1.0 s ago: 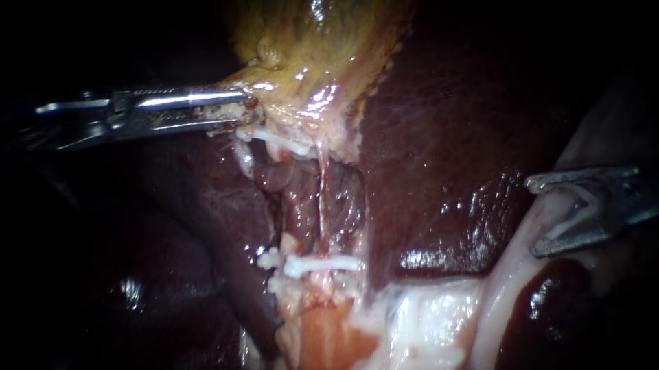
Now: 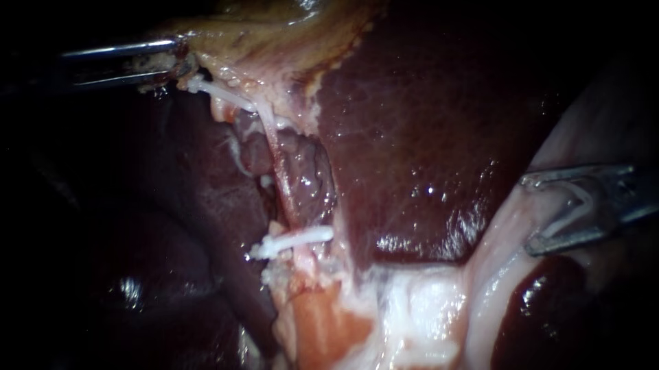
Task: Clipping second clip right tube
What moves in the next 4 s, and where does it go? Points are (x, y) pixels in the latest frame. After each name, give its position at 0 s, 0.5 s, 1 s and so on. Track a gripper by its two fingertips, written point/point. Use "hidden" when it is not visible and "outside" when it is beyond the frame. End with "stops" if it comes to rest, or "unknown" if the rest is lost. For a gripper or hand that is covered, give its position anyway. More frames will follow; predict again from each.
white surgical clip: (567, 207) (496, 206) (400, 208) (353, 224) (321, 242) (288, 261) (290, 260) (295, 257) (301, 256)
thin pink tube: (284, 185) (284, 185) (284, 186) (280, 186) (274, 186) (269, 186) (272, 188) (281, 190) (285, 190)
right gripper: (522, 180)/(528, 249) (448, 185)/(454, 252) (358, 188)/(353, 251) (311, 204)/(307, 265) (275, 224)/(276, 284) (240, 245)/(245, 302) (239, 251)/(244, 293) (244, 262)/(248, 282) (251, 270)/(255, 285)

